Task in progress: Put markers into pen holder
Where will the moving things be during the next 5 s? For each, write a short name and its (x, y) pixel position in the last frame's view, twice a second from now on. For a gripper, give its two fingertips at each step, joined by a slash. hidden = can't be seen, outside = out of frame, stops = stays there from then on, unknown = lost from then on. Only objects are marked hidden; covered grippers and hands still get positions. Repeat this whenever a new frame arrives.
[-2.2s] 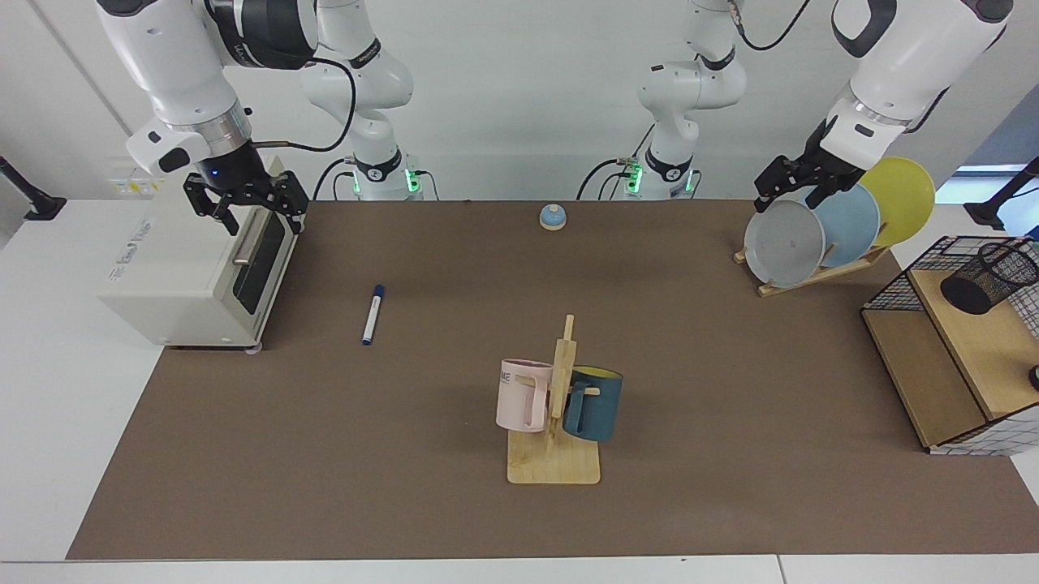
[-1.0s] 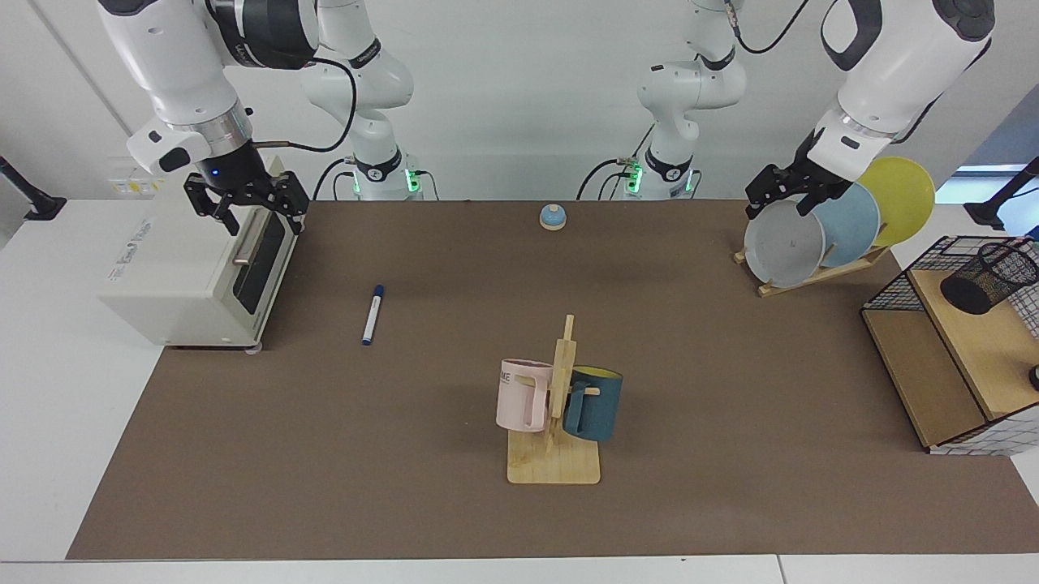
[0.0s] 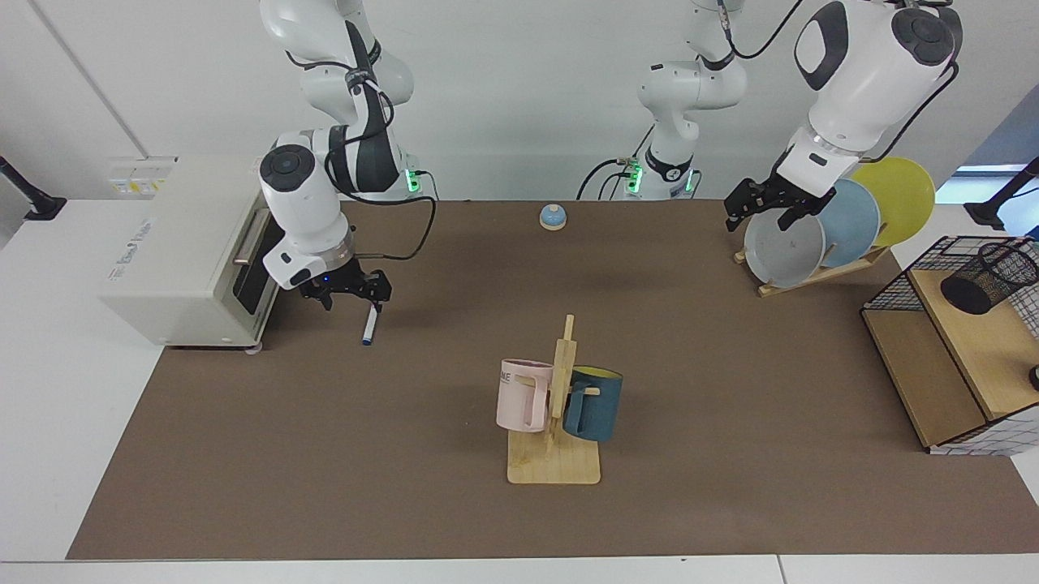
white marker with blue cap: (373, 315) (373, 315) (373, 315) (384, 304) (417, 272) (464, 235) (494, 218) (522, 213) (573, 216) (610, 224) (610, 224)
robot's left gripper: (731, 230)/(781, 230) (718, 230)/(767, 232) (717, 235)/(767, 237) (718, 235)/(768, 237) (717, 235)/(768, 237) (716, 236)/(766, 239) (720, 235)/(770, 239) (723, 218)/(772, 243) (706, 196)/(751, 227) (660, 175)/(694, 208) (631, 182)/(653, 214)
robot's right gripper: (337, 313)/(380, 317) (341, 324)/(382, 329) (353, 328)/(378, 331) (370, 329)/(378, 330) (401, 280)/(409, 283) (463, 244)/(470, 248) (495, 226)/(501, 231) (533, 227)/(536, 233) (580, 236)/(582, 243) (593, 237)/(595, 243) (593, 237)/(595, 243)

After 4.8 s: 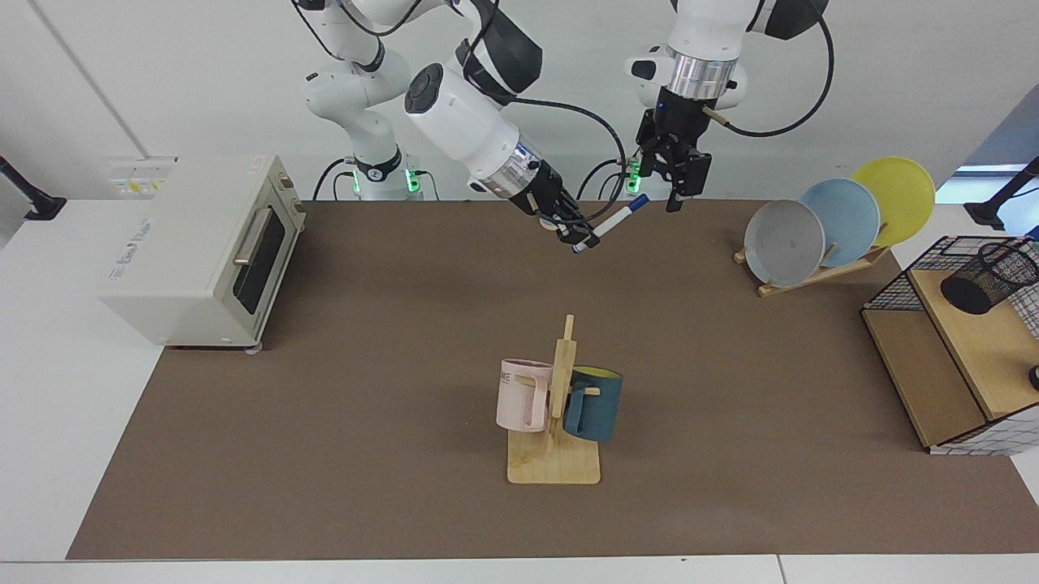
white marker with blue cap: (610, 224) (610, 224) (610, 224) (621, 225) (650, 229) (697, 235) (762, 232) (880, 218) (953, 207) (1012, 205) (1026, 239)
robot's left gripper: (643, 178)/(670, 210) (616, 191)/(632, 224) (615, 212)/(618, 220) (617, 214)/(619, 219) (656, 218)/(660, 224) (711, 222)/(716, 228) (798, 212)/(805, 217) (895, 196)/(904, 202) (974, 179)/(982, 185) outside outside
robot's right gripper: (593, 237)/(595, 243) (592, 238)/(595, 244) (592, 238)/(595, 244) (593, 238)/(595, 243) (586, 229)/(594, 245) (505, 214)/(543, 229) (377, 229)/(429, 234) (280, 247)/(338, 243) (259, 247)/(318, 245) stops

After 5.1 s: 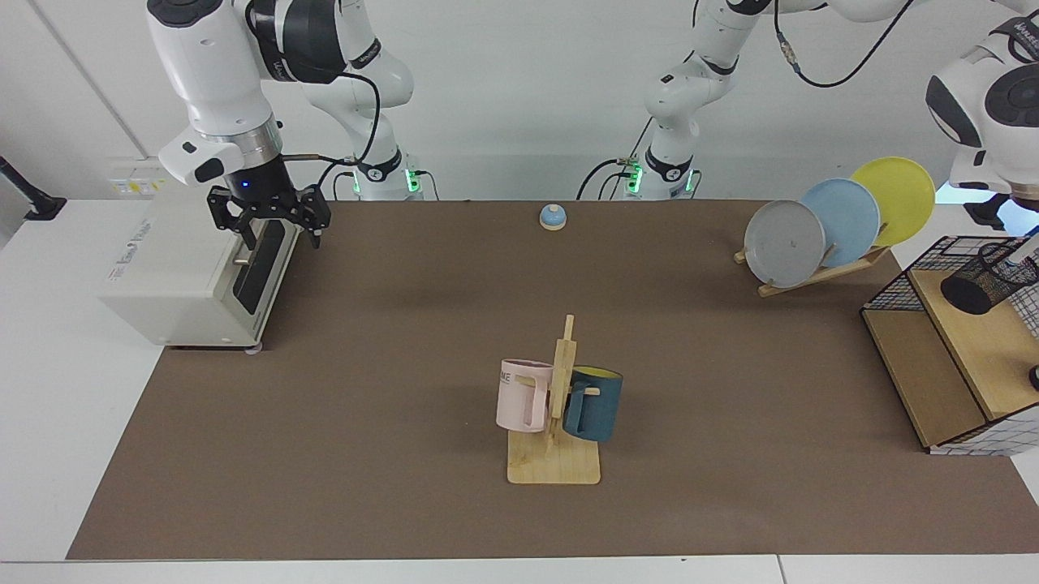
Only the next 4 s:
white marker with blue cap: (1023, 251) (1006, 255) (995, 261) (998, 284) stops
robot's left gripper: outside (1031, 215)/outside (975, 202)/(1024, 241) (863, 236)/(921, 259) (801, 252)/(861, 259) (790, 219)/(853, 223) (807, 224)/(867, 230) (797, 226)/(859, 233) (785, 217)/(844, 224)
robot's right gripper: (256, 247)/(315, 245) (256, 247)/(315, 245) (256, 247)/(315, 245) (256, 247)/(315, 245) (256, 247)/(315, 245) (256, 247)/(315, 245) (256, 247)/(315, 245) (256, 247)/(315, 245) (263, 220)/(322, 217)

